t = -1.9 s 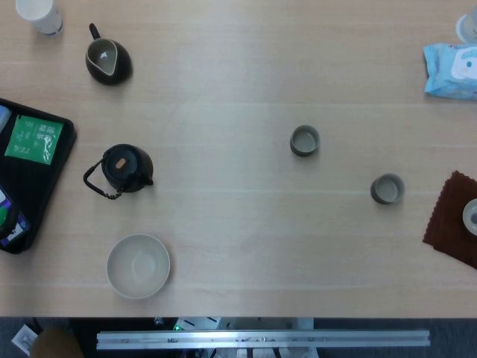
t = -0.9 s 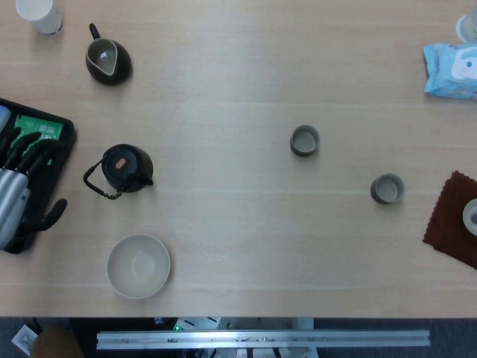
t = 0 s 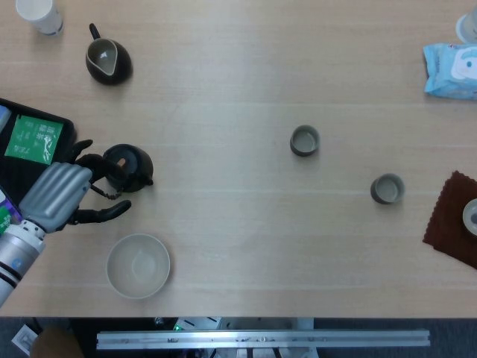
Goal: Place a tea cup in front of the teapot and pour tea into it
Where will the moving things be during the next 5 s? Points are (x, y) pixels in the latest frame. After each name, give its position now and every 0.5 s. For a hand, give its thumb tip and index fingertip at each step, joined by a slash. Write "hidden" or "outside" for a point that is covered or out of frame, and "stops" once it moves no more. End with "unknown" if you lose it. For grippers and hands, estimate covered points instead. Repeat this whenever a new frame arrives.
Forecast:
black teapot: (125, 169) (125, 169) (125, 169) (125, 170) (125, 170) (124, 171) (124, 173) (127, 177) (131, 181) (133, 187) (134, 193)
left robot hand: (128, 204)/(124, 179) (130, 209)/(119, 183) (132, 213)/(121, 188) (132, 214)/(121, 188) (129, 213)/(119, 187) (128, 218)/(116, 193) (133, 224)/(117, 202) (143, 225)/(121, 207) (152, 219)/(126, 204) (157, 206)/(131, 193) (151, 195)/(128, 183)

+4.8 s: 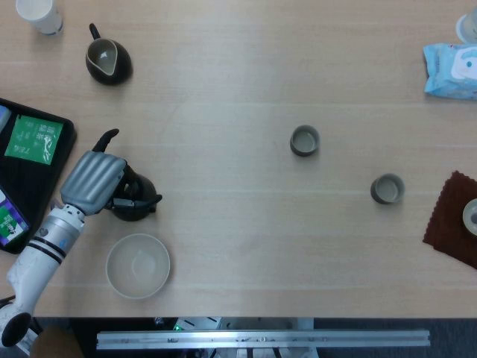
black teapot: (131, 194) (129, 186) (114, 169) (104, 157) (96, 154) (90, 152) (89, 156) (89, 166) (86, 170) stops
left robot hand: (160, 198)/(132, 186) (138, 186)/(118, 174) (118, 171)/(101, 156) (107, 162)/(90, 148) (103, 160)/(85, 148) (101, 159)/(83, 148) (101, 163)/(84, 152) (103, 173)/(84, 163) (98, 177)/(81, 167) (97, 178)/(79, 169) (95, 179)/(78, 169)
right robot hand: outside outside outside outside outside outside (448, 200)/(430, 163) (423, 207)/(402, 170) (412, 207)/(390, 174) (400, 203)/(378, 170) (396, 204)/(375, 174)

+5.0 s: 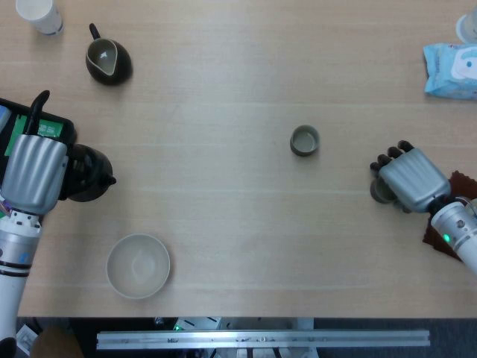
black teapot: (84, 172) (83, 172) (85, 170) (87, 170) (90, 169) (87, 169) (81, 170) (74, 170) (74, 171) (80, 168) (98, 162)
small grey tea cup: (386, 189) (369, 186) (325, 177) (285, 172) (246, 173) (231, 175) hidden hidden (209, 171) stops
left robot hand: (95, 179)/(78, 169) (93, 179)/(76, 169) (95, 177)/(78, 167) (99, 176)/(80, 167) (104, 173)/(86, 166) (101, 173)/(83, 166) (93, 175)/(75, 166) (84, 173)/(66, 165) (84, 173)/(66, 165) (92, 169)/(74, 162) (117, 159)/(97, 153)
right robot hand: (396, 204)/(375, 174) (380, 200)/(359, 172) (337, 192)/(313, 162) (297, 185)/(272, 158) (255, 184)/(229, 160) (238, 186)/(212, 163) (227, 186)/(203, 164) (219, 184)/(195, 161) (217, 182)/(189, 156) (234, 174)/(201, 138) (322, 140)/(285, 91)

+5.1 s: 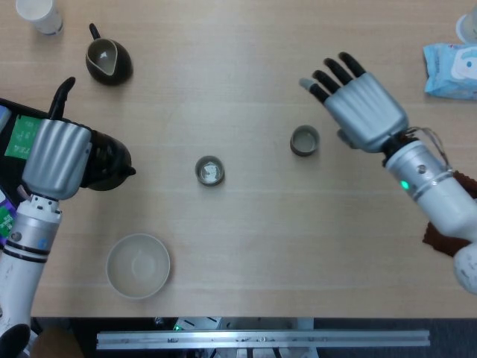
black teapot: (102, 161) (121, 153) (142, 150) (161, 152) (170, 153) (169, 151) (167, 150) (167, 147) (165, 145) (169, 149) (173, 150)
left robot hand: (121, 157)/(101, 151) (148, 145)/(132, 142) (169, 143)/(158, 141) (189, 146)/(179, 143) (200, 147)/(191, 144) (199, 148)/(191, 145) (198, 148)/(191, 145) (200, 148)/(193, 146) (200, 147)/(193, 145) (201, 148)/(193, 145) (200, 143)/(190, 139)
right robot hand: (340, 133)/(302, 82) (410, 134)/(379, 78) (428, 131)/(401, 74) (441, 130)/(415, 71) (452, 128)/(428, 69) (455, 128)/(432, 69) (458, 130)/(436, 70) stops

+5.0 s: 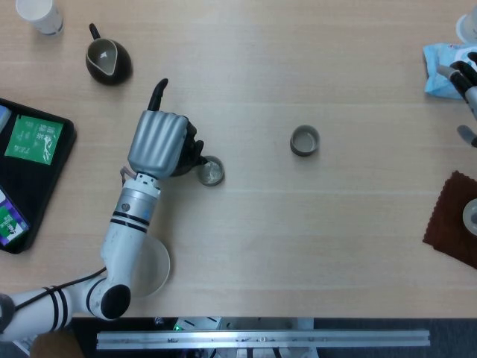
black teapot: (173, 150) (152, 142) (136, 144) (135, 147) (131, 149) (129, 151) (132, 150) stops
left robot hand: (200, 143)/(190, 139) (172, 128)/(160, 127) (155, 131)/(142, 130) (154, 134)/(140, 133) (148, 138)/(135, 135) (145, 139)/(132, 134) (149, 137)/(138, 124) (148, 132)/(140, 112) (126, 135)/(122, 109) (85, 153)/(87, 122) (63, 169)/(65, 137)
right robot hand: (460, 129)/(439, 69) (457, 134)/(437, 75) (458, 136)/(438, 76) (461, 136)/(440, 75) (463, 135)/(443, 74) (462, 135)/(442, 74) (462, 134)/(443, 72) (463, 133)/(445, 71) (467, 132)/(449, 69) outside outside

